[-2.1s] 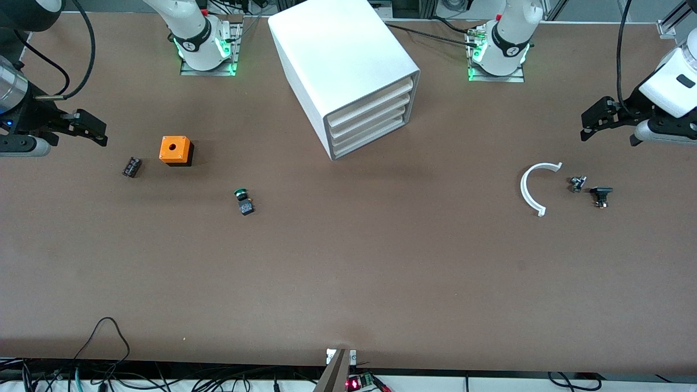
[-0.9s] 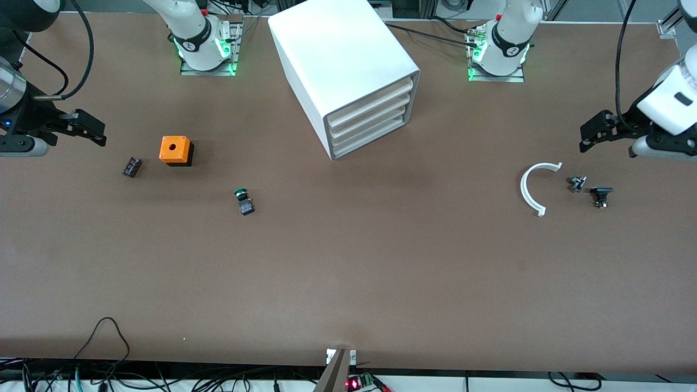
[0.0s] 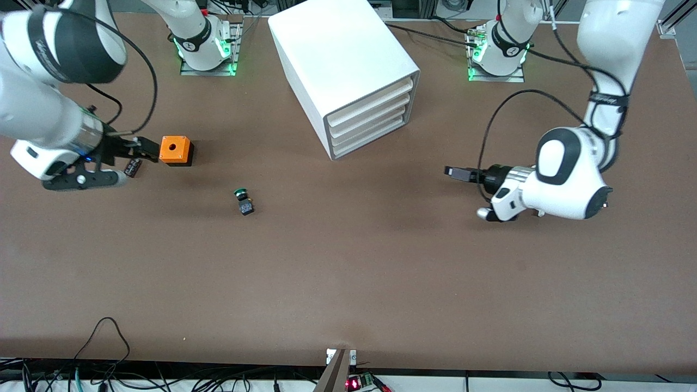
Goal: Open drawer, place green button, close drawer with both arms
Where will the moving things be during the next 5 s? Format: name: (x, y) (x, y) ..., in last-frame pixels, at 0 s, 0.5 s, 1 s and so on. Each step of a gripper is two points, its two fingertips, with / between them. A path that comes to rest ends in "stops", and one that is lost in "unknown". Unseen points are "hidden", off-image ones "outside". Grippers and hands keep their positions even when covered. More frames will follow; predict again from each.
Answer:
green push button: (244, 201) (244, 201) (244, 201) (244, 201) (244, 201) (244, 201) (244, 201) (244, 201) hidden hidden (380, 142)
white drawer: (356, 108) (356, 108) (356, 108) (356, 108) (358, 111) (374, 134) (384, 150) stops
robot's left gripper: (445, 169)/(467, 171) (408, 137)/(423, 144) (393, 124)/(407, 132) (376, 115)/(388, 122) (381, 121)/(385, 123) (407, 158)/(411, 160) (437, 184)/(452, 192) (535, 190)/(560, 203) (611, 145)/(653, 148) (613, 142)/(658, 139) (613, 142)/(657, 139)
robot's right gripper: (115, 162)/(154, 159) (160, 187)/(196, 182) (196, 201)/(229, 194) (217, 206)/(246, 197) (229, 207)/(256, 198) (239, 208)/(256, 202) (245, 210)/(257, 206) (244, 212)/(257, 203) (314, 181)/(323, 167) (375, 156)/(375, 141) (389, 144)/(385, 131)

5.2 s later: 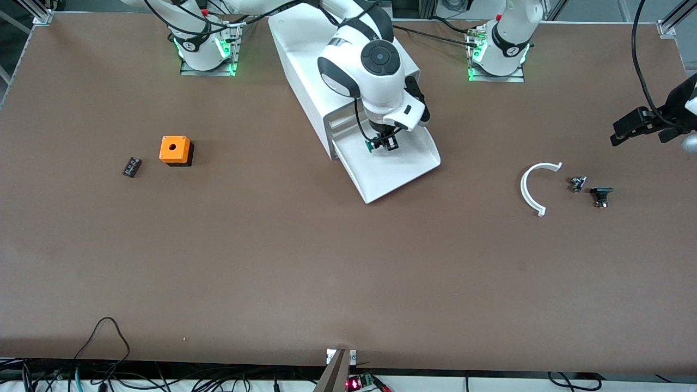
white drawer: (384, 150) (384, 150) (384, 150) (384, 150) (384, 150) (384, 150) (377, 138) (362, 116) (356, 108) stops
robot's left gripper: (613, 142)/(658, 139) (613, 142)/(658, 139) (611, 146)/(655, 143) (566, 179)/(607, 179) (465, 215)/(495, 210) (425, 209)/(452, 204) (397, 181)/(425, 181) (383, 148)/(410, 151) (385, 146)/(412, 149) (436, 184)/(466, 181) (526, 153)/(567, 154)
robot's right gripper: (387, 147)/(383, 135) (390, 146)/(385, 134) (391, 151)/(386, 134) (390, 161)/(388, 130) (297, 209)/(317, 176) (187, 206)/(228, 195) (75, 178)/(119, 179) (44, 155)/(90, 156) (49, 149)/(94, 150) stops

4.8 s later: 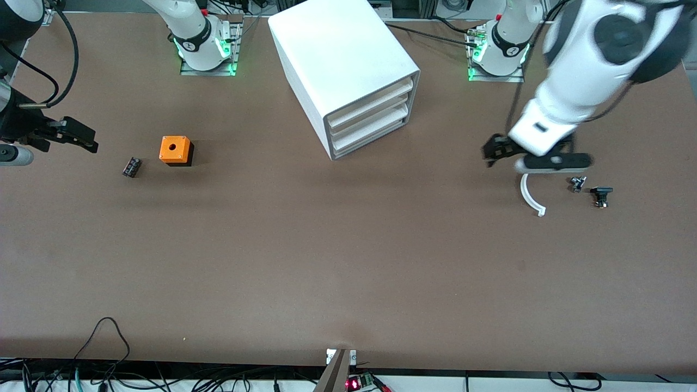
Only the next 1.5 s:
robot's left gripper: (489, 164)/(527, 163) (587, 133)/(633, 137) (595, 126)/(642, 132) (596, 127)/(641, 133)

